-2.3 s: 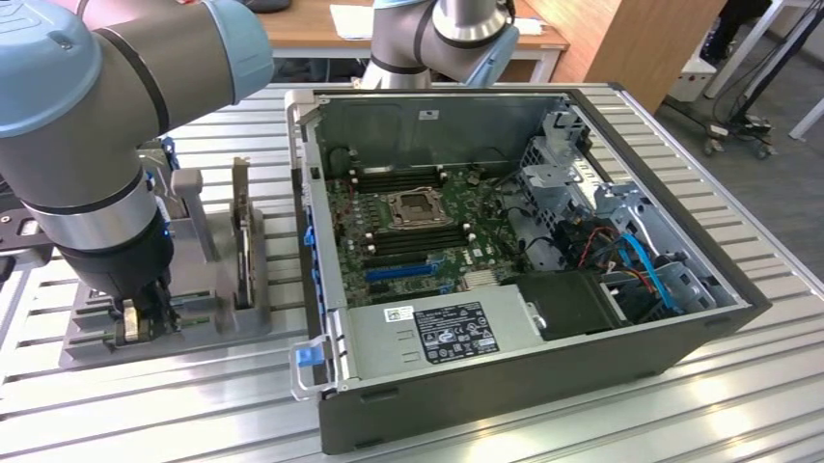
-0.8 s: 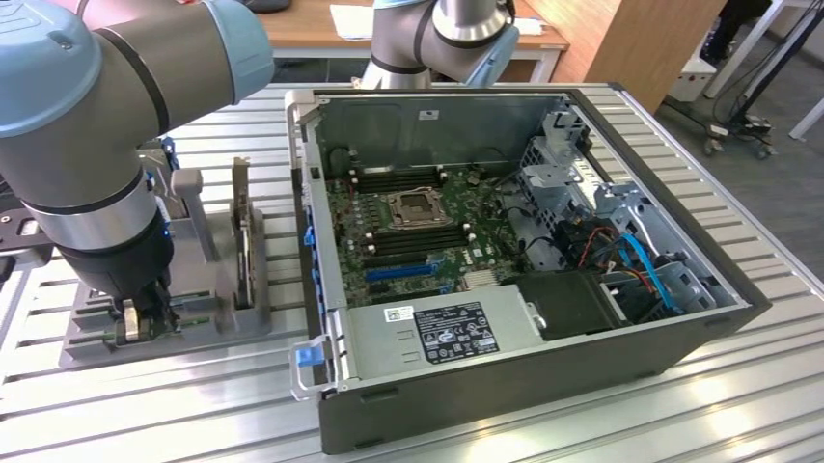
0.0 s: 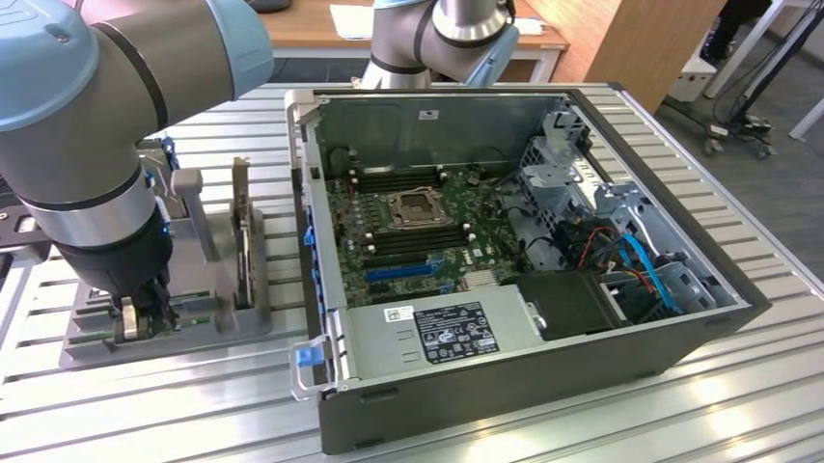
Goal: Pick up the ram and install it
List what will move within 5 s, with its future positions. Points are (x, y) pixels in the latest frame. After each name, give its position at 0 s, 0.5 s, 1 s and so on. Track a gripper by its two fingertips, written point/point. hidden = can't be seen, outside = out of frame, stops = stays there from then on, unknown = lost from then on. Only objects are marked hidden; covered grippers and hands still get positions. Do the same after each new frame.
green RAM stick: (139, 332) (138, 331) (137, 329) (136, 328) (135, 325) (132, 322) (129, 318) (126, 314) (124, 311) (121, 308) (119, 305)
black two-finger gripper: (144, 329)/(146, 324) (143, 328)/(145, 323) (142, 327)/(144, 322) (142, 325)/(143, 320) (142, 323)/(143, 318) (144, 318)/(145, 313) (146, 313)/(147, 308) (147, 309)/(148, 304) (145, 306)/(147, 300) (144, 303)/(145, 297) (143, 300)/(144, 294)

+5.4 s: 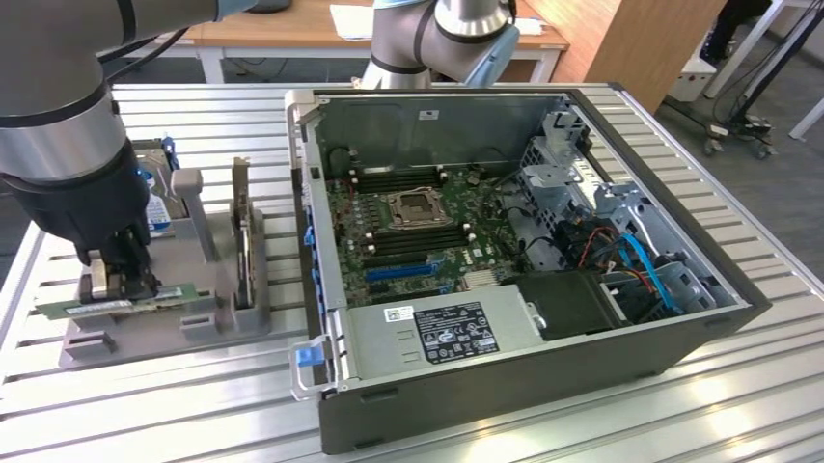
green RAM stick: (117, 302) (116, 300) (114, 297) (112, 295) (111, 292) (108, 289) (105, 285) (102, 282) (100, 278) (97, 274) (94, 270)
black two-finger gripper: (142, 297)/(143, 292) (140, 295)/(141, 289) (138, 292)/(140, 287) (137, 289)/(138, 284) (135, 287)/(136, 282) (133, 283)/(134, 278) (131, 279)/(132, 274) (129, 276)/(130, 271) (127, 272)/(128, 267) (124, 268)/(125, 263) (121, 264)/(122, 259)

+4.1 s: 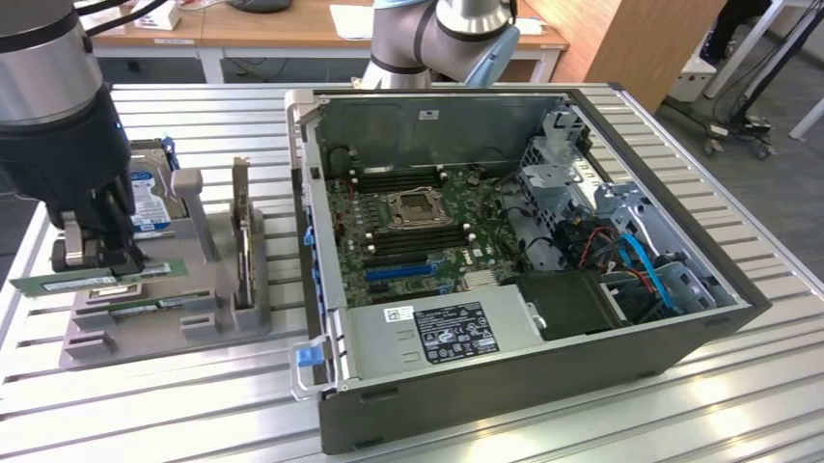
green RAM stick: (99, 278) (96, 273) (93, 269) (90, 264) (87, 259) (83, 254) (80, 249) (76, 242) (71, 235) (67, 227) (62, 218)
black two-finger gripper: (126, 271)/(127, 266) (123, 267)/(125, 262) (121, 263)/(122, 258) (118, 258)/(119, 253) (115, 254)/(116, 249) (112, 249)/(113, 244) (109, 243)/(110, 238) (105, 236)/(107, 231) (101, 228)/(103, 223) (96, 220)/(99, 215) (91, 211)/(94, 206)

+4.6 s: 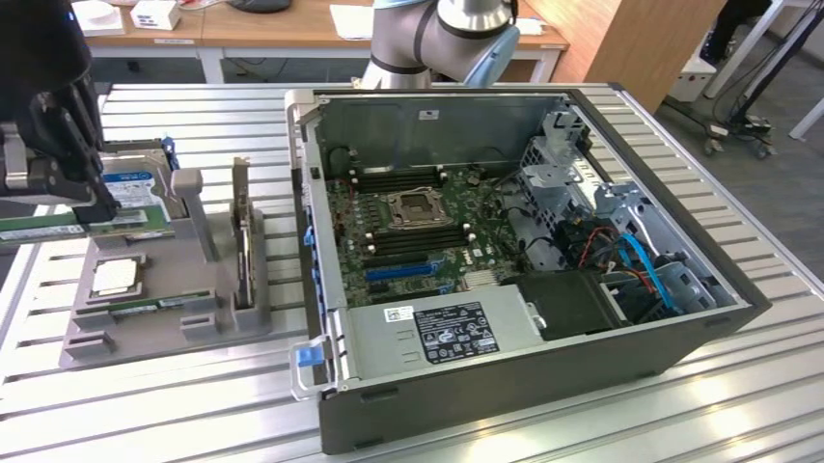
green RAM stick: (66, 225) (61, 216) (57, 208) (52, 199) (50, 195) (50, 193) (53, 191) (65, 191) (82, 189) (100, 189) (113, 187)
black two-finger gripper: (95, 219)/(98, 213) (90, 209)/(93, 204) (85, 200)/(88, 195) (80, 190)/(83, 185) (79, 186)/(81, 180) (79, 184)/(82, 179) (82, 182)/(85, 177) (95, 182)/(98, 177) (113, 180)/(116, 175) (134, 180)/(136, 175) (148, 178)/(151, 173)

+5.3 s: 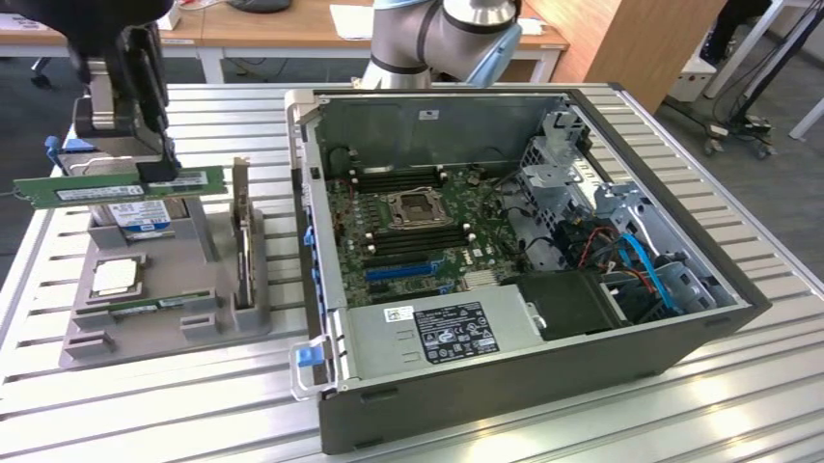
green RAM stick: (121, 186) (136, 186) (149, 185) (162, 183) (174, 183) (186, 182) (198, 181) (211, 180) (224, 179) (238, 178) (252, 177)
black two-finger gripper: (157, 177)/(160, 172) (171, 177)/(173, 172) (184, 176)/(187, 170) (196, 174)/(199, 169) (208, 174)/(210, 168) (220, 173)/(221, 168) (233, 172)/(234, 167) (246, 171)/(247, 166) (259, 170)/(260, 164) (272, 169)/(274, 164) (286, 168)/(287, 163)

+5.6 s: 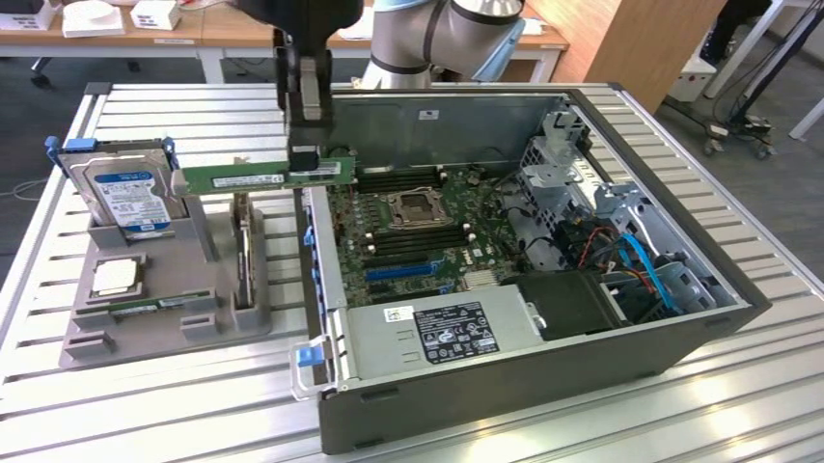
green RAM stick: (269, 176) (284, 174) (298, 173) (313, 172) (333, 171) (353, 170) (376, 169) (397, 168) (417, 167) (437, 166) (457, 165)
black two-finger gripper: (304, 167)/(305, 162) (319, 166)/(319, 161) (333, 165)/(333, 160) (346, 165)/(346, 159) (366, 163)/(366, 158) (387, 162)/(387, 157) (410, 160)/(409, 155) (431, 159)/(430, 154) (451, 158)/(449, 153) (470, 157)/(469, 152) (489, 156)/(488, 150)

